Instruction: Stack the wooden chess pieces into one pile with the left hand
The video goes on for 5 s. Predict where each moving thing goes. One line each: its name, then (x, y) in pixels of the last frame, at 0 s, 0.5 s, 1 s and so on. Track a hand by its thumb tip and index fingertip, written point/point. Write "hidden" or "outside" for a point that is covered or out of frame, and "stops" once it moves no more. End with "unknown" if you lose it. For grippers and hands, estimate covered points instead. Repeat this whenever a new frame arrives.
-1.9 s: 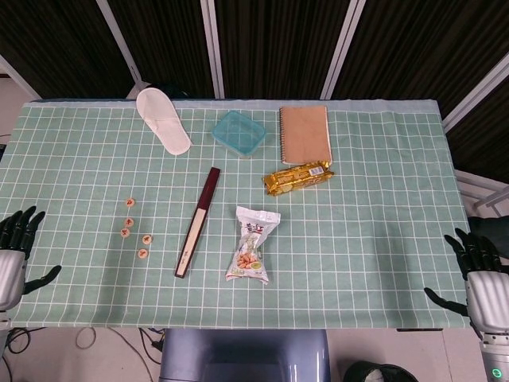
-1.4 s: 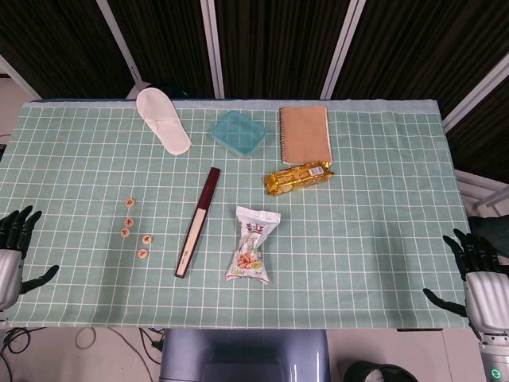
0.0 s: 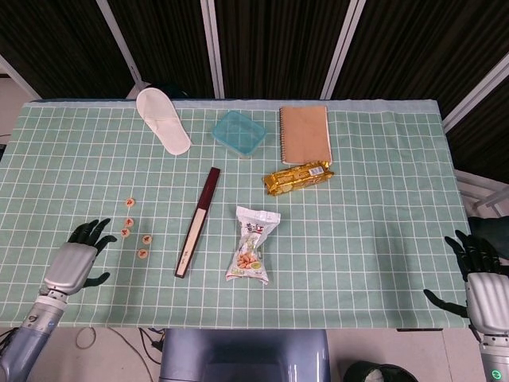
round wooden chess piece: (142, 253) (142, 253) (142, 253) (142, 254) (142, 255) (142, 255) (140, 247) (138, 237) (146, 237) stops
left robot hand: (109, 274)/(116, 240) (128, 269)/(136, 242) (137, 267)/(145, 245) (139, 264)/(146, 248) (140, 262)/(145, 249) (140, 260)/(145, 249) (138, 253)/(142, 241) (138, 243)/(141, 232) (145, 243)/(148, 232) (145, 244)/(149, 232) (148, 245)/(153, 230)

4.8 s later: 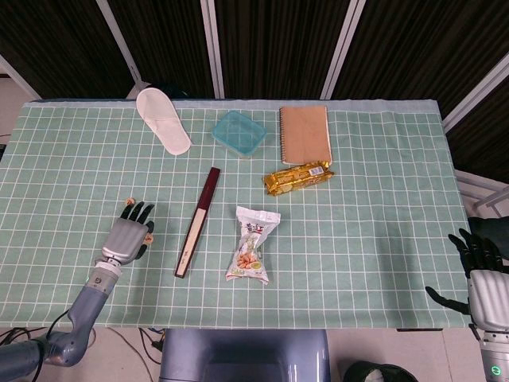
left robot hand: (146, 245)/(150, 232) (151, 245)/(158, 228) (154, 251)/(161, 236) (151, 251)/(158, 238) (150, 251)/(156, 238) (145, 249)/(152, 235) (134, 242)/(142, 222) (126, 241)/(132, 225) (124, 241)/(128, 227) (124, 241)/(128, 229) (122, 241)/(125, 231)

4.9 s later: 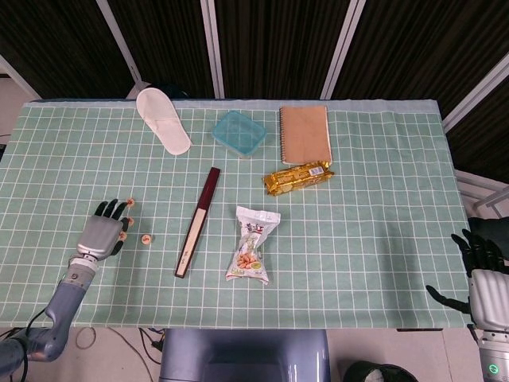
round wooden chess piece: (122, 236) (122, 236) (126, 236) (141, 237) (147, 237) stops
left robot hand: (122, 241)/(125, 231) (122, 242)/(126, 232) (125, 242)/(128, 232) (141, 242)/(145, 231) (146, 243)/(151, 232) (145, 244)/(149, 232) (143, 243)/(149, 230) (135, 238)/(142, 223) (124, 230)/(129, 215) (127, 229)/(131, 216) (128, 229)/(132, 218)

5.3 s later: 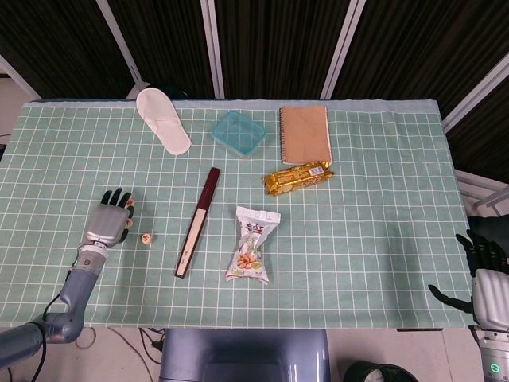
round wooden chess piece: (128, 223) (127, 225) (131, 226) (144, 232) (146, 236) stops
left robot hand: (127, 229)/(130, 218) (128, 230)/(131, 220) (132, 232)/(134, 222) (145, 237)/(149, 226) (145, 243)/(150, 231) (143, 244)/(148, 231) (143, 244)/(149, 231) (141, 240)/(147, 224) (123, 223)/(127, 204) (119, 213)/(122, 195) (125, 210)/(128, 195)

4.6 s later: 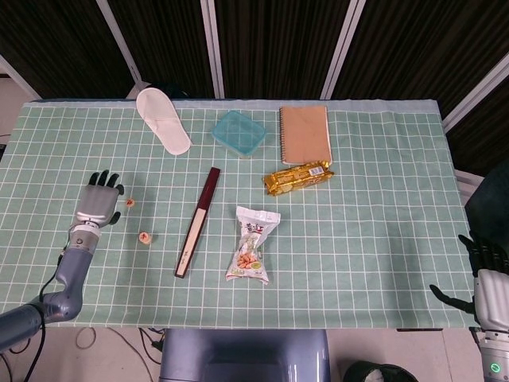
round wooden chess piece: (130, 202) (130, 202) (130, 202) (130, 204) (131, 206) (133, 207) (135, 217) (139, 233) (142, 234) stops
left robot hand: (119, 212)/(122, 194) (126, 210)/(130, 195) (127, 210)/(130, 197) (129, 211)/(132, 199) (131, 212)/(135, 200) (132, 213)/(136, 202) (133, 222)/(138, 212) (137, 238)/(143, 228) (141, 241)/(147, 229) (141, 240)/(147, 226) (127, 238)/(133, 211)

